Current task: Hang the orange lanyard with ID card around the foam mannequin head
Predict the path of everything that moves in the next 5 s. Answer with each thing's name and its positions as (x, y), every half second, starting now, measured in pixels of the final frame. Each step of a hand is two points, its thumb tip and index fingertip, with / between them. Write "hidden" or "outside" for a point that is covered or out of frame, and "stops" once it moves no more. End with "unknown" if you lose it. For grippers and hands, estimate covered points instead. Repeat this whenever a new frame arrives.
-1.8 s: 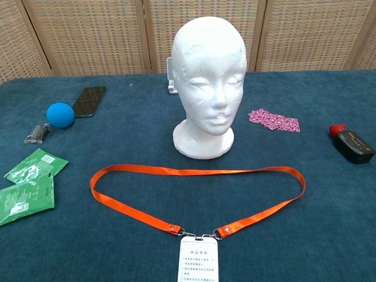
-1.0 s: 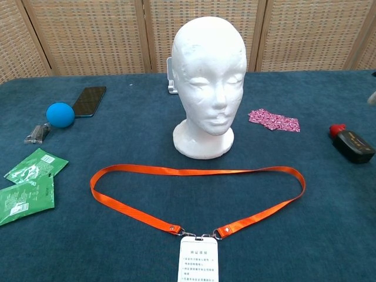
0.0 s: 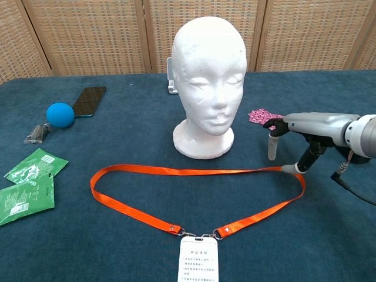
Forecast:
orange lanyard with ID card: (196, 219) (196, 219) (196, 219) (197, 218) (197, 218) (197, 218) (197, 218) (197, 218) (197, 219) (198, 208) (201, 177)
left robot hand: outside outside outside (13, 140)/(40, 87) (89, 151)/(102, 129) (119, 164)/(125, 154) (126, 170)/(131, 163) (127, 167)/(131, 163) (128, 160)/(131, 158) (122, 118)/(125, 116) (125, 59)/(128, 56)
right robot hand: (283, 168)/(272, 159) (280, 174)/(271, 165) (280, 168)/(279, 165) (282, 165)/(282, 163) (282, 165)/(282, 163) (280, 166)/(279, 163) (280, 166)/(279, 164) (279, 168)/(279, 166) (282, 169)/(281, 167) (290, 144)/(288, 141) (284, 68)/(282, 63)

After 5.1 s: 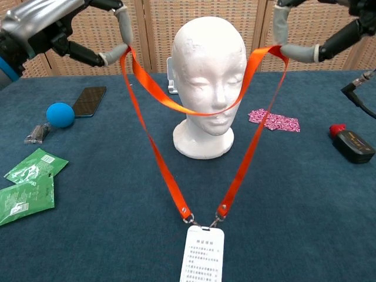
orange lanyard with ID card: (201, 170) (204, 107) (199, 102) (197, 96) (210, 137) (210, 137) (210, 137) (210, 137) (210, 137) (215, 147) (221, 164)
left robot hand: (126, 47)/(129, 44) (131, 13)/(133, 11) (130, 4)/(132, 4) (124, 24)/(127, 15) (121, 32)/(130, 0) outside outside outside outside outside outside
right robot hand: (282, 50)/(280, 45) (263, 1)/(261, 0) (259, 0)/(256, 0) (263, 0)/(259, 0) (274, 0)/(264, 0) outside (375, 112)/(351, 85) (328, 153)/(297, 132) (291, 171)/(264, 154) (291, 184)/(263, 168) (310, 222)/(274, 205)

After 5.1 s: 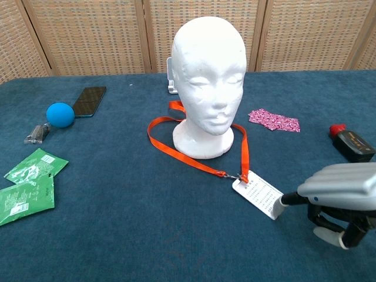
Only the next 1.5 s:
orange lanyard with ID card: (222, 168) (232, 186) (236, 194) (236, 194)
right robot hand: (314, 230)/(276, 213) (320, 247)/(278, 237) (350, 172)/(302, 166) outside

